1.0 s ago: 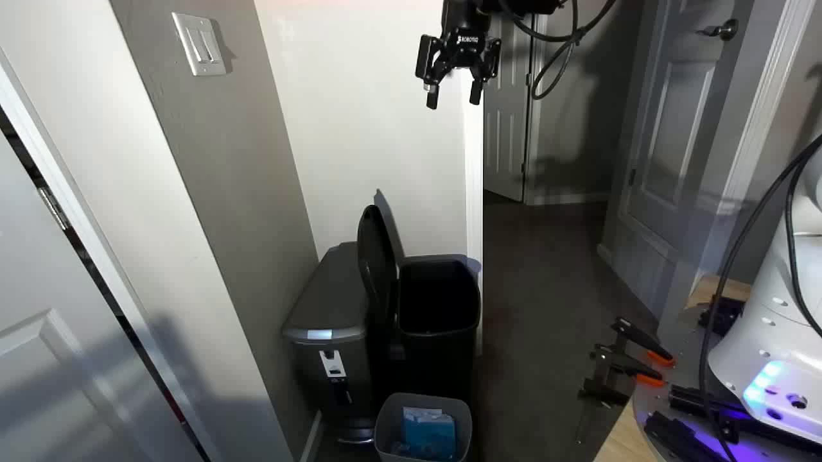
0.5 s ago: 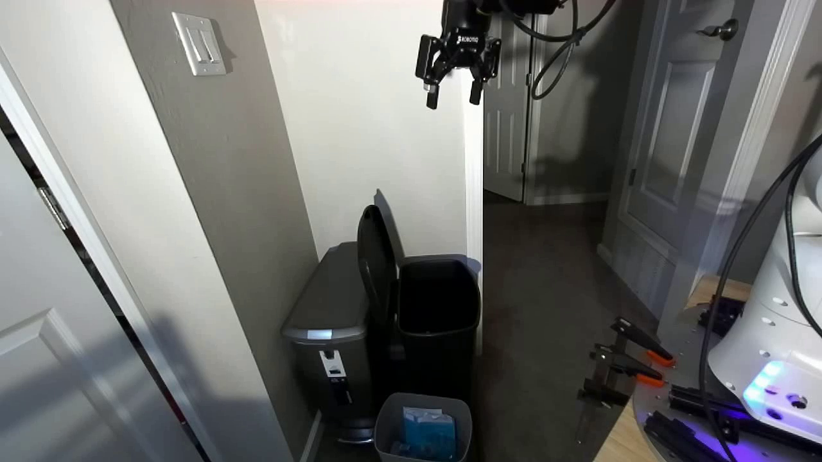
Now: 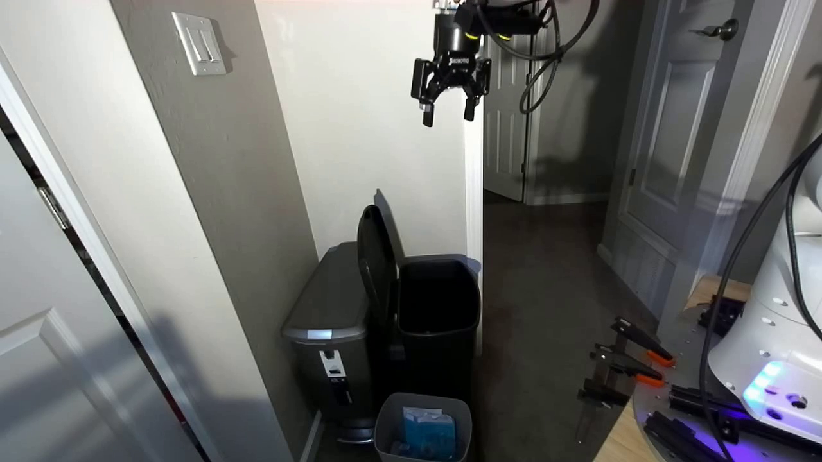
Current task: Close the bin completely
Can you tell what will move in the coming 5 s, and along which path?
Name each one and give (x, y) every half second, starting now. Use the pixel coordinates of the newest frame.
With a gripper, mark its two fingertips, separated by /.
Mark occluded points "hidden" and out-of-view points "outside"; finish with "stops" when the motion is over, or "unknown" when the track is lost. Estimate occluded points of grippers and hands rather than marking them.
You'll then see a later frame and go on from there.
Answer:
gripper: (468, 120)/(430, 125) (442, 141)/(407, 146) (403, 161)/(368, 165) (377, 189)/(343, 190) (371, 191)/(338, 191) (372, 191)/(339, 192) (373, 202)/(342, 203) (375, 217)/(345, 218) (380, 223)/(349, 225) (394, 220)/(364, 224) (411, 204)/(384, 214)

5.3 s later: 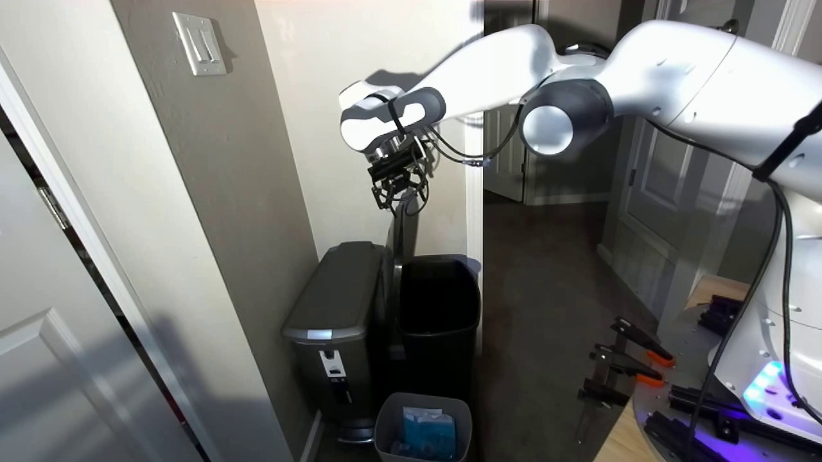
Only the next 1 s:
black bin lid: (393, 263) (439, 294) (439, 294)
gripper: (424, 201)/(397, 215) (443, 203)/(420, 226) (447, 202)/(426, 226)

